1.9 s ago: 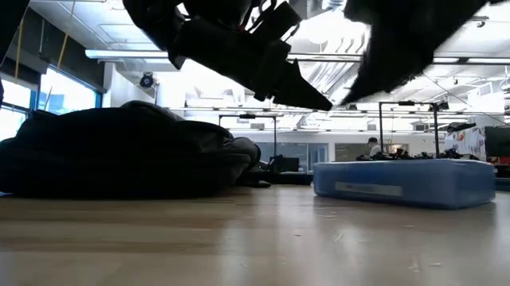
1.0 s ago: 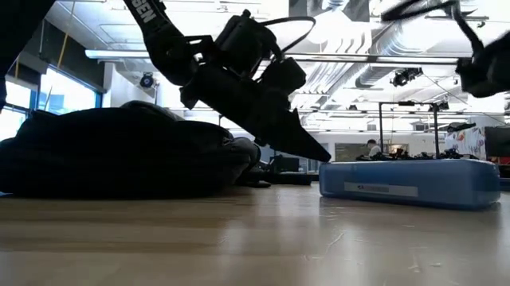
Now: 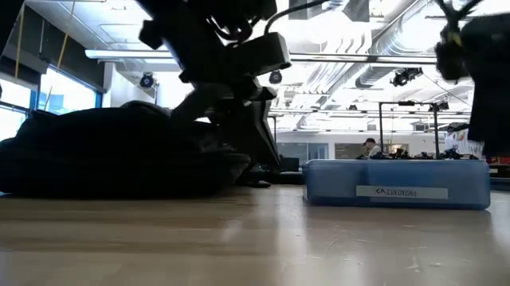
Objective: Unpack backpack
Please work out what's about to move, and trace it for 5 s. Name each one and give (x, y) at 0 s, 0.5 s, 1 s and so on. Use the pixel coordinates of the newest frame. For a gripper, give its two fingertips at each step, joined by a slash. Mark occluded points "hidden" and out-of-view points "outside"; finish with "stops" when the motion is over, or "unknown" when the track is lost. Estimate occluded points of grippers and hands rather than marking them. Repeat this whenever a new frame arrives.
blue first aid kit: (397, 184) (398, 179) (399, 174) (405, 169) (405, 156) (372, 103) (339, 79) (315, 89) (257, 88) (185, 96) (172, 107)
black backpack: (127, 154) (127, 154) (127, 154) (127, 154) (127, 154) (127, 154) (127, 154) (128, 154) (141, 151) (153, 147) (149, 148)
robot's left gripper: (280, 152)/(280, 152) (308, 184)/(308, 184) (309, 185)/(309, 185) (306, 160)/(306, 160) (315, 162)/(315, 162) (258, 65)/(258, 65) (159, 92)/(154, 95) (143, 106)/(135, 116) (185, 83)/(185, 83) (200, 57)/(200, 57) (187, 64)/(187, 64)
robot's right gripper: (470, 145)/(483, 160) (423, 158)/(449, 199) (418, 144)/(437, 187) (411, 149)/(433, 191) (400, 126)/(413, 164) (379, 67)/(378, 91) (338, 47)/(335, 69) (332, 72)/(328, 94) (272, 55)/(270, 77) (194, 95)/(200, 110) (188, 111)/(209, 133)

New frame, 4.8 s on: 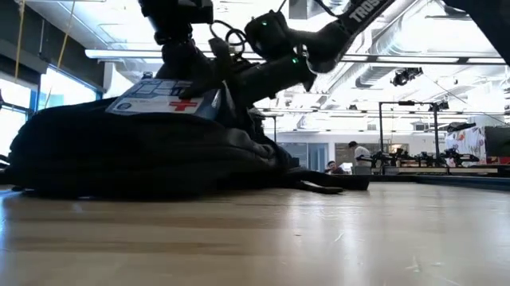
blue first aid kit: (167, 107) (180, 108) (175, 106) (187, 102) (202, 106) (195, 119) (198, 122) (194, 123) (182, 122) (172, 121) (169, 123)
black backpack: (147, 148) (153, 148) (150, 148) (159, 144) (171, 140) (180, 152) (182, 152) (182, 151) (180, 150) (180, 149) (185, 148)
robot's left gripper: (196, 60)/(196, 60) (184, 64)/(184, 64) (184, 62)/(184, 62) (188, 49)/(188, 50) (198, 43)/(198, 43) (197, 69)/(197, 69) (180, 83)/(180, 83) (184, 82)/(184, 82) (194, 67)/(194, 67) (197, 66)/(197, 66) (210, 63)/(210, 63)
robot's right gripper: (185, 101)/(199, 125) (200, 112)/(222, 124) (202, 114)/(223, 119) (210, 103)/(228, 123) (223, 105)/(239, 127) (215, 122)/(236, 127) (233, 120)/(247, 105) (227, 104)/(240, 91) (220, 92)/(223, 90) (234, 99)/(234, 99) (183, 75)/(183, 75)

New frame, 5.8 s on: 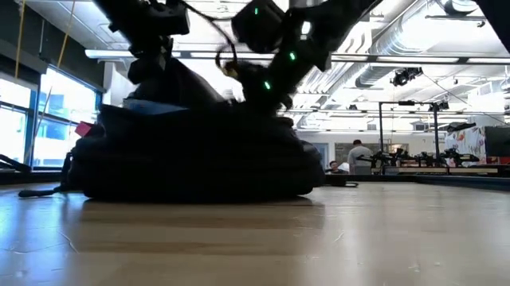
black backpack: (193, 147) (193, 146) (194, 145) (204, 141) (215, 143) (228, 141) (239, 140) (243, 140) (301, 142) (376, 143) (382, 146)
robot's left gripper: (183, 71)/(183, 71) (182, 72)/(182, 72) (195, 61)/(195, 61) (179, 64)/(179, 64) (182, 86)/(182, 86) (161, 38)/(156, 30) (133, 61)/(135, 59) (48, 119)/(50, 120) (165, 88)/(170, 87) (219, 73)/(221, 71) (184, 138)/(187, 140)
robot's right gripper: (235, 133)/(235, 133) (177, 75)/(177, 75) (156, 105)/(156, 105) (197, 128)/(197, 128) (235, 112)/(235, 112) (282, 79)/(282, 79) (288, 56)/(288, 56) (275, 3)/(275, 3) outside (309, 23)/(309, 23) (324, 99)/(324, 99)

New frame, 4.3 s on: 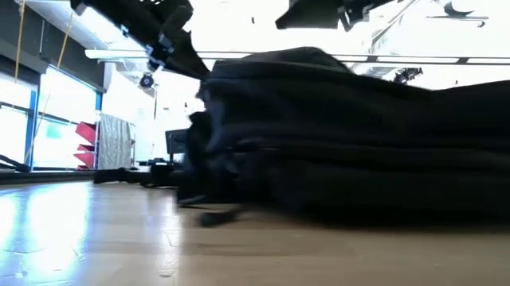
black backpack: (370, 143) (382, 144) (382, 149) (365, 137) (341, 134) (317, 132) (267, 135) (214, 142) stops
robot's left gripper: (209, 67)/(212, 65) (207, 104)/(209, 103) (230, 144)/(233, 146) outside outside (235, 57)/(235, 57) (176, 100)/(176, 100) (159, 98)/(159, 99) (168, 106)/(168, 107) (178, 98)/(178, 99) (265, 40)/(265, 41)
robot's right gripper: (278, 23)/(278, 23) (334, 52)/(334, 52) (304, 122)/(304, 122) (286, 113)/(286, 113) (279, 90)/(279, 90) (315, 101)/(315, 101) (368, 60)/(368, 60) (362, 74)/(362, 74) (320, 95)/(318, 91) (302, 119)/(302, 118) (325, 111)/(325, 111)

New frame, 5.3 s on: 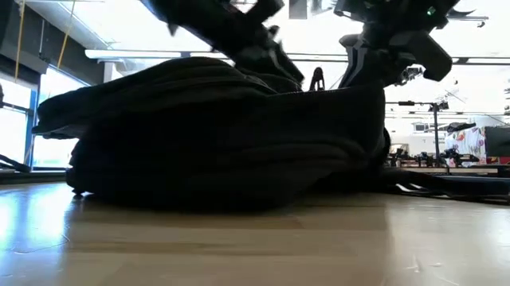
black backpack: (217, 137) (228, 138) (231, 140) (236, 144) (240, 148) (235, 146) (229, 147) (223, 148) (218, 148) (212, 147) (209, 147)
robot's left gripper: (306, 71)/(304, 78) (330, 105)/(325, 111) (308, 119)/(308, 119) (268, 128)/(268, 128) (283, 125)/(283, 125) (290, 121)/(290, 121) (284, 119)/(284, 119) (248, 138)/(248, 138) (255, 123)/(255, 123) (260, 117)/(260, 117) (257, 128)/(257, 128)
robot's right gripper: (334, 105)/(334, 105) (341, 110)/(341, 110) (362, 113)/(362, 113) (401, 70)/(401, 70) (376, 94)/(375, 91) (336, 128)/(333, 121) (327, 150)/(327, 149) (360, 126)/(360, 126) (351, 116)/(351, 116) (327, 140)/(327, 133) (331, 148)/(331, 148)

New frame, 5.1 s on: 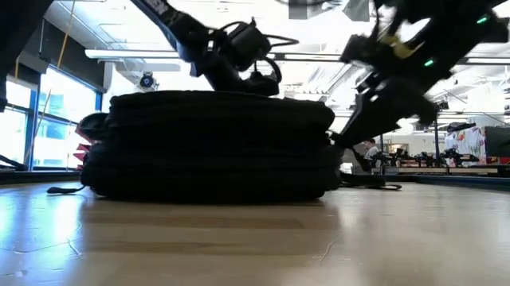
black backpack: (209, 147) (167, 137) (125, 127) (135, 129) (207, 148) (216, 149) (209, 147) (204, 146) stops
robot's left gripper: (263, 134)/(263, 134) (268, 116)/(268, 116) (235, 68)/(235, 68) (223, 123)/(225, 125) (267, 127)/(268, 127) (256, 79)/(254, 89) (254, 66)/(251, 75) (322, 103)/(357, 89) (304, 123)/(339, 116) (291, 117)/(316, 114) (282, 106)/(282, 106)
robot's right gripper: (339, 147)/(339, 147) (316, 128)/(316, 128) (301, 113)/(301, 113) (351, 134)/(351, 134) (335, 132)/(335, 132) (332, 136)/(332, 136) (316, 111)/(316, 111) (301, 93)/(301, 93) (284, 96)/(284, 96) (285, 80)/(284, 95) (332, 54)/(316, 68)

